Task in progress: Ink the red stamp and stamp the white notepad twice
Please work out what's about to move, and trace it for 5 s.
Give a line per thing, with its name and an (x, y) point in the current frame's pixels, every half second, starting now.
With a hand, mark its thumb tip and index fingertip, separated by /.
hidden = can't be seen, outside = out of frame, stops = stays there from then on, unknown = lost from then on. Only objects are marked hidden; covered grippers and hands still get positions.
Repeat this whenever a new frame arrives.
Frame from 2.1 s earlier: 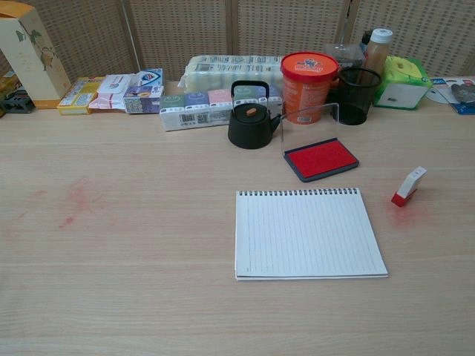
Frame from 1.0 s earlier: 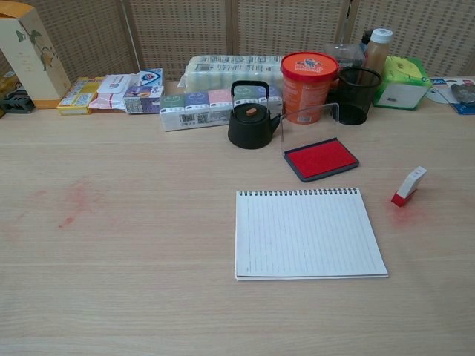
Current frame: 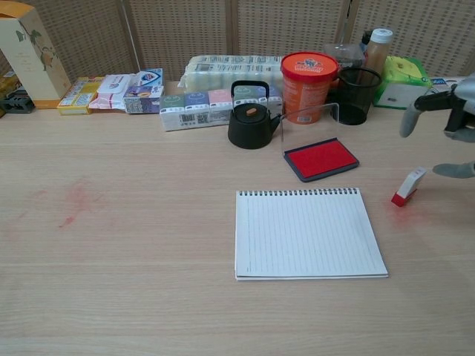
red and white stamp: (408, 187) (408, 187) (408, 187) (408, 187) (408, 187) (407, 187) (393, 169) (340, 119) (303, 136) (301, 142) (307, 146)
silver robot hand: (434, 170)/(404, 135) (419, 179)/(393, 157) (420, 182)/(398, 166) (422, 182)/(406, 169) (421, 180)/(411, 170) (418, 180)/(411, 172) (408, 162)/(400, 154) (354, 113)/(347, 103) (312, 128)/(306, 120) (310, 136)/(303, 127) (316, 139)/(310, 130)

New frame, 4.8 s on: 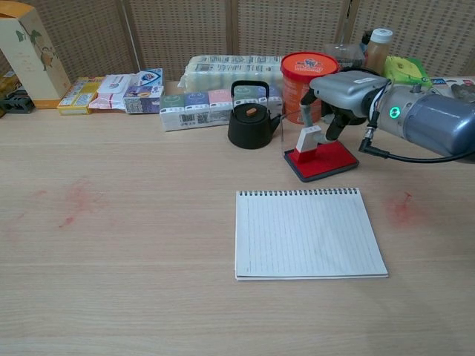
red and white stamp: (307, 145) (309, 148) (310, 148) (306, 145) (297, 131) (304, 138) (318, 170) (334, 198) stops
silver robot hand: (316, 137)/(310, 128) (315, 142)/(310, 133) (315, 148)/(309, 136) (313, 146)/(306, 133) (306, 132)/(299, 119) (312, 139)/(305, 125) (326, 171)/(318, 157) (341, 198)/(333, 186) (339, 203)/(331, 191) stops

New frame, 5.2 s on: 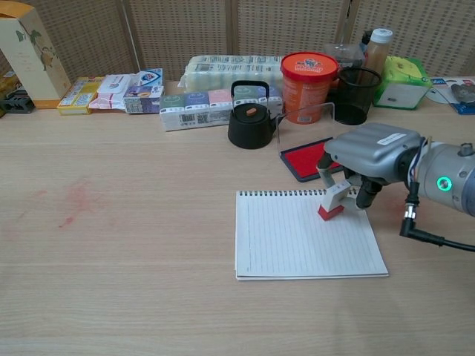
red and white stamp: (334, 200) (305, 186) (279, 194) (273, 201) (279, 205) (280, 206) (281, 207) (293, 156) (355, 117) (392, 121) (399, 147)
silver robot hand: (341, 200)/(332, 188) (312, 188)/(302, 175) (287, 195)/(277, 181) (279, 202)/(270, 189) (286, 208)/(276, 193) (287, 210)/(277, 195) (289, 211)/(278, 195) (300, 159)/(290, 142) (361, 121)/(354, 102) (399, 124)/(393, 106) (407, 151)/(401, 133)

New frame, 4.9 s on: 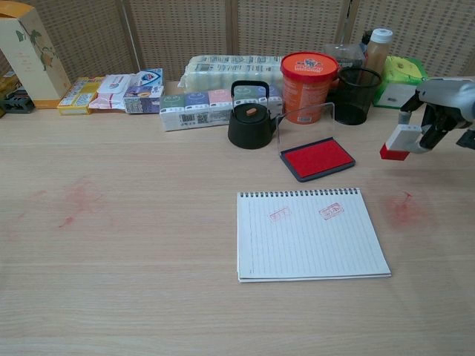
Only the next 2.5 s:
red and white stamp: (400, 142) (394, 163) (396, 168) (401, 173) (405, 186) (406, 191)
silver robot hand: (408, 147)/(402, 128) (401, 167)/(396, 150) (404, 171)/(399, 154) (407, 174)/(402, 159) (411, 177)/(404, 166) (414, 171)/(406, 160)

